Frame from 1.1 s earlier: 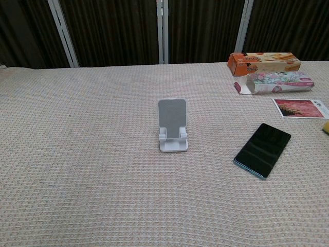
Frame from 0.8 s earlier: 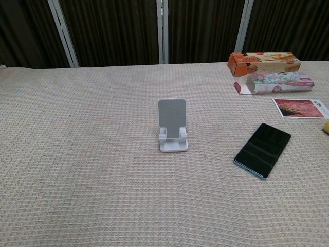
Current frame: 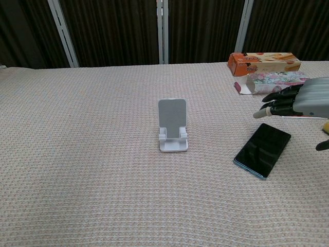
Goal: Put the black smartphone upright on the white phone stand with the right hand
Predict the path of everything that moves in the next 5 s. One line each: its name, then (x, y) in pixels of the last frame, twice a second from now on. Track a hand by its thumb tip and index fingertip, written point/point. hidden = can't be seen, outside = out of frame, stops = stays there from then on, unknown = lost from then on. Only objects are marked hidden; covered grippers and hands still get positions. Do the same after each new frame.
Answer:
black smartphone: (263, 151) (263, 151) (263, 151) (268, 145) (261, 116) (222, 73) (187, 76) (176, 85) (181, 95) (180, 100) (174, 101)
right robot hand: (317, 149)/(253, 116) (301, 152)/(241, 132) (292, 157)/(237, 143) (287, 150)/(244, 137) (281, 120)/(239, 108) (240, 79)/(197, 71) (203, 96)/(161, 91) (193, 107)/(154, 105) (197, 117)/(159, 115) (196, 122)/(157, 119) (197, 126)/(141, 123)

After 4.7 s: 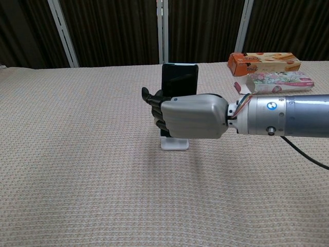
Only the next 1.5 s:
right robot hand: (195, 123)/(155, 120) (198, 127)/(134, 125) (248, 96)/(166, 79) (288, 72)/(192, 42)

